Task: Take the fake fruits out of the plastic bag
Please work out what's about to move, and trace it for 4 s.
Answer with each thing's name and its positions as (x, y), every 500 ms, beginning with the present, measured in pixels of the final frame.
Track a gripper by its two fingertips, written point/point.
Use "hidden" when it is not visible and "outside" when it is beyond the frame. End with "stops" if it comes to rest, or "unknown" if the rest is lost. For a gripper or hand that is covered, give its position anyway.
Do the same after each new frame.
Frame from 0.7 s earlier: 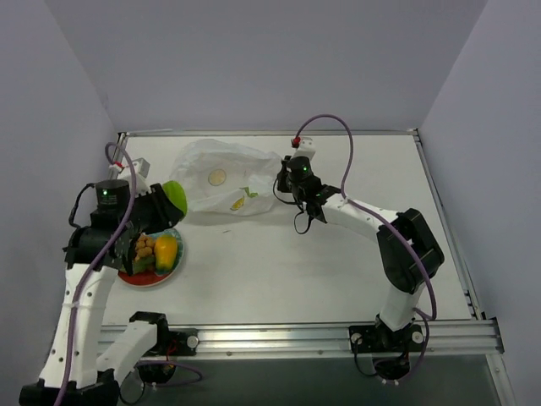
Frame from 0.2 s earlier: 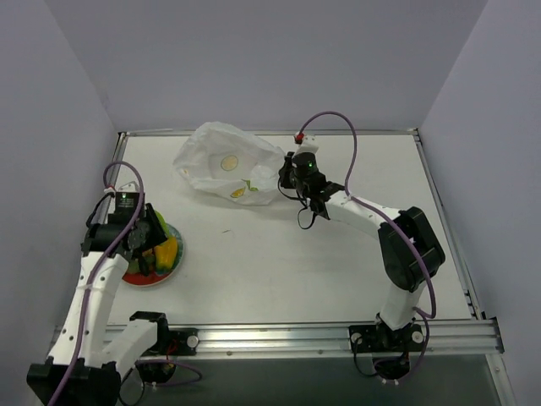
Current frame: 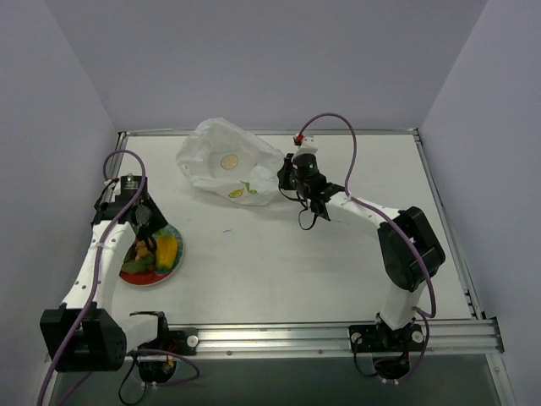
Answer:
robot's left gripper: (154, 233)/(161, 228) (150, 232)/(155, 227) (152, 235)/(158, 230) (151, 242)/(162, 231) (142, 232)/(159, 213) (147, 185)/(175, 170) (131, 205)/(164, 199) (133, 223)/(166, 225) (138, 222)/(171, 224)
robot's right gripper: (279, 174)/(279, 174) (277, 175)/(277, 175) (277, 176)/(277, 176) (277, 176)/(277, 176) (275, 177)/(276, 177) (273, 177)/(277, 177) (269, 167)/(298, 168) (317, 170)/(348, 176) (331, 175)/(362, 183)

